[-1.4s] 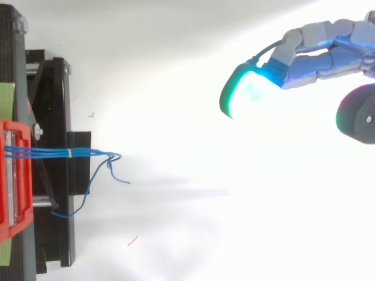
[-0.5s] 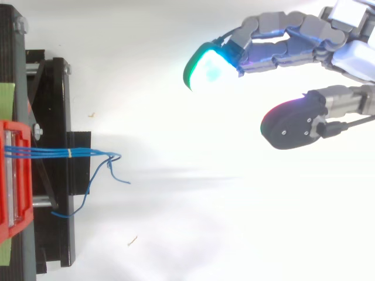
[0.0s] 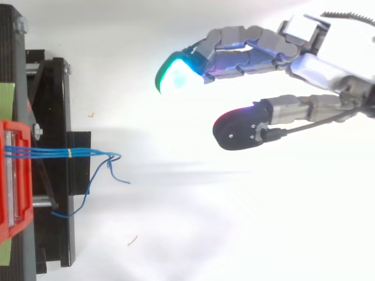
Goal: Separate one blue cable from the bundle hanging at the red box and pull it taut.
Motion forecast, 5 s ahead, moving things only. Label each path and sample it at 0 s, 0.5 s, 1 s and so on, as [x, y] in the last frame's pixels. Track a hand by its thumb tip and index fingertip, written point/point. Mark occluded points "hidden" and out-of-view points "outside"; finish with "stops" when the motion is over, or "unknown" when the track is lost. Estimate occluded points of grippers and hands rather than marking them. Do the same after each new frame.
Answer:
five-fingered robot hand: [214, 131]/[166, 97] [179, 142]/[135, 115] [145, 154]/[104, 133] [110, 165]/[72, 152] [109, 155]/[71, 151] [106, 149]/[70, 152] [102, 162]/[71, 164] [101, 165]/[73, 169] [99, 164]/[76, 168] [97, 166]/[79, 169] [96, 168]/[81, 170]

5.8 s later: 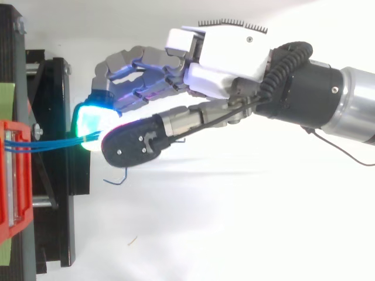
blue cable: [93, 135] [96, 138] [94, 146] [91, 149] [90, 150] [92, 151] [93, 151] [95, 152] [97, 152] [95, 154] [94, 156]
blue cable bundle: [89, 147] [91, 149] [89, 156] [87, 159] [86, 160] [87, 160] [88, 160] [89, 160] [91, 160] [89, 160] [88, 161]
five-fingered robot hand: [101, 149]/[89, 149] [96, 147]/[89, 151] [98, 163]/[91, 159] [102, 174]/[92, 162] [104, 178]/[94, 162] [103, 175]/[95, 163] [102, 173]/[97, 163] [103, 171]/[100, 163] [103, 168]/[104, 163] [105, 170]/[106, 164] [107, 175]/[107, 164]

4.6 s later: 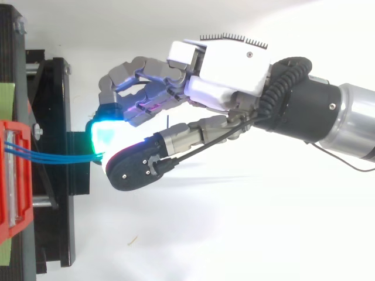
five-fingered robot hand: [105, 172]/[107, 164] [108, 176]/[107, 164] [110, 177]/[108, 165] [108, 175]/[109, 164] [108, 175]/[109, 164] [112, 183]/[109, 165] [116, 190]/[110, 166] [112, 184]/[111, 166] [111, 184]/[111, 166] [112, 186]/[112, 167] [114, 188]/[112, 167]

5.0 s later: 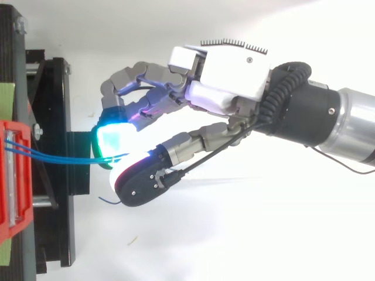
blue cable: [96, 158] [97, 160] [97, 162] [102, 155] [102, 152] [95, 163] [95, 162] [95, 161] stops
blue cable bundle: [91, 166] [91, 166] [90, 166] [96, 165] [96, 164] [88, 167] [87, 167] [87, 166] [86, 167] [84, 170] [81, 172]
five-fingered robot hand: [114, 188]/[112, 167] [112, 186]/[114, 166] [111, 184]/[116, 166] [107, 176]/[112, 167] [106, 174]/[111, 166] [112, 187]/[113, 167] [112, 187]/[112, 168] [112, 187]/[110, 168] [112, 187]/[109, 169] [112, 187]/[109, 169] [110, 180]/[110, 168]

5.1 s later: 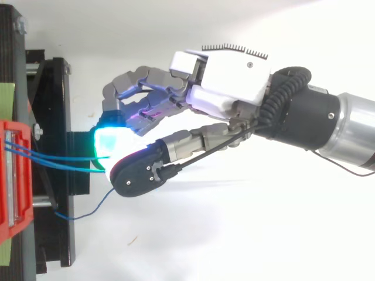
blue cable: [95, 158] [95, 161] [95, 159] [95, 160] [99, 157] [104, 150] [104, 150] [104, 151] [104, 155] [104, 158] [104, 160]
blue cable bundle: [80, 173] [81, 173] [82, 172] [83, 172] [83, 170] [73, 166] stops
five-fingered robot hand: [109, 177]/[109, 169] [107, 174]/[109, 169] [106, 174]/[108, 169] [105, 176]/[109, 170] [112, 173]/[118, 168] [128, 164]/[135, 160] [128, 164]/[134, 161] [128, 165]/[133, 162] [128, 170]/[132, 167] [127, 173]/[132, 170] [127, 175]/[131, 171]

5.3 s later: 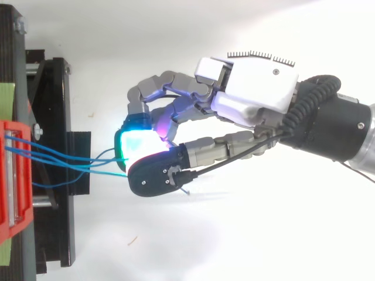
blue cable: [104, 160] [105, 160] [105, 160] [107, 160] [112, 160] [118, 161] [121, 158] [127, 149] [124, 153] [124, 157] [124, 157]
blue cable bundle: [74, 167] [74, 167] [74, 167] [74, 167] [74, 167] [69, 170] [65, 175] [69, 176] [67, 170] [67, 167] [67, 172]
five-fingered robot hand: [127, 176]/[131, 172] [127, 175]/[131, 172] [127, 175]/[131, 171] [127, 175]/[131, 171] [128, 174]/[132, 171] [127, 174]/[131, 170] [134, 170]/[138, 167] [150, 160]/[156, 157] [145, 166]/[148, 161] [144, 172]/[147, 164] [144, 172]/[147, 164]

